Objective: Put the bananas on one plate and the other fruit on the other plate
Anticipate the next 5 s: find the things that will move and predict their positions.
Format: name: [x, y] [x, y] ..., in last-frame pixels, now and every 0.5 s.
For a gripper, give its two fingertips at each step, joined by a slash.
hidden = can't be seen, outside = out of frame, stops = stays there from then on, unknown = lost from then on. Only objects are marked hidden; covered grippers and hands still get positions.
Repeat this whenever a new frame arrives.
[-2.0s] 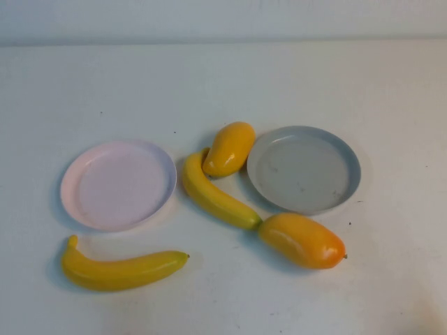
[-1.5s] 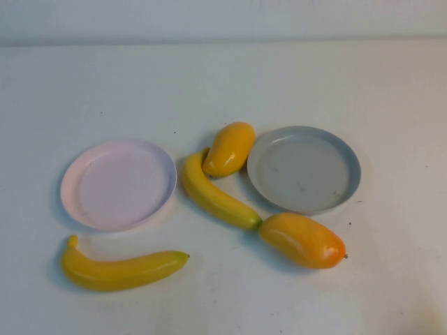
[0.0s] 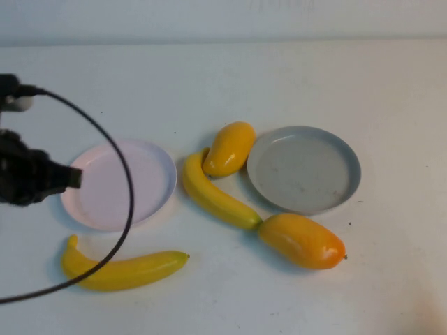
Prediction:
small yellow mango: [230, 149] [230, 149] [230, 149] [230, 149] [229, 149] [228, 147] [215, 125] [145, 110] [89, 174] [97, 186] [104, 187]
robot's left gripper: [57, 186]/[57, 186] [175, 139]/[175, 139] [227, 135]/[231, 138] [220, 126]/[254, 145] [215, 135]/[248, 151] [217, 146]/[248, 161] [213, 129]/[240, 143] [127, 91]/[163, 108] [63, 172]/[99, 183] [80, 179]/[119, 192] [134, 169]/[165, 189]

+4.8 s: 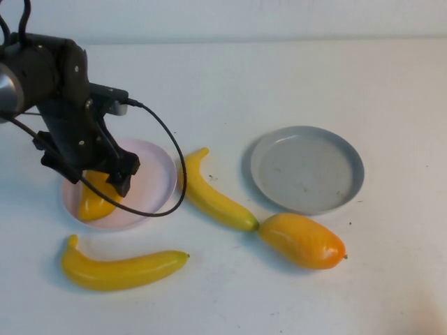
large orange mango: [302, 241] [302, 241] [302, 241] [305, 243] [312, 249] [258, 191] [159, 170] [141, 181] [143, 191] stops
robot's left gripper: [83, 179]/[124, 192] [227, 188]/[227, 227] [306, 204]/[294, 249] [307, 219]/[295, 262] [306, 227]/[297, 262] [241, 178]/[262, 209] [124, 158]/[157, 172] [124, 179]/[156, 191] [124, 144]/[159, 156] [109, 120]/[109, 120] [68, 211]/[68, 211]

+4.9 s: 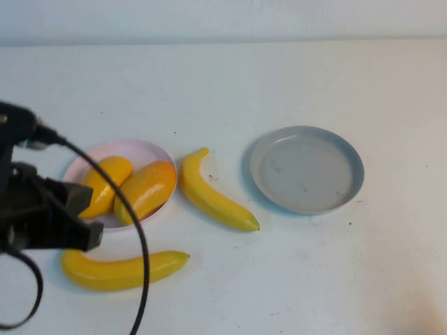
robot's left gripper: [81, 189]/[82, 189] [57, 228]/[57, 228] [17, 234]/[18, 234] outside outside stops
robot's right gripper: outside outside outside outside outside outside outside outside outside [408, 216]/[408, 216] [260, 218]/[267, 213]

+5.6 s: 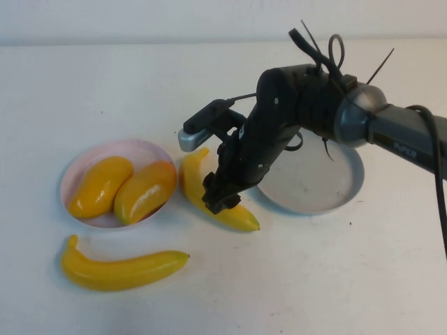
yellow banana: [211, 197] [213, 193] [260, 176] [323, 162] [320, 167] stops
yellow banana: [117, 270] [117, 270] [117, 270] [117, 270] [117, 270] [117, 270] [117, 272] [115, 273] [134, 234] [257, 153] [278, 163]
robot's right gripper: [213, 206]/[231, 188] [218, 220]/[231, 205] [244, 176]/[262, 167] [313, 186]/[333, 183] [284, 179]/[309, 164] [174, 286]/[170, 251] [146, 294]/[143, 262] [156, 293]/[153, 268] [150, 262]/[154, 239] [258, 177]/[276, 172] [265, 180]/[291, 175]

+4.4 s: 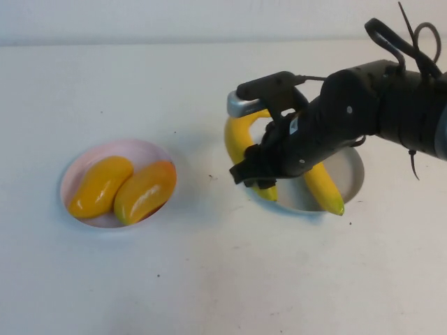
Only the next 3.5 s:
yellow banana: [247, 149] [277, 162] [280, 165] stops
robot's right gripper: [243, 181]/[261, 173] [265, 185]/[290, 180] [321, 192]/[325, 190] [412, 281]/[413, 281] [416, 266]/[416, 266] outside outside outside

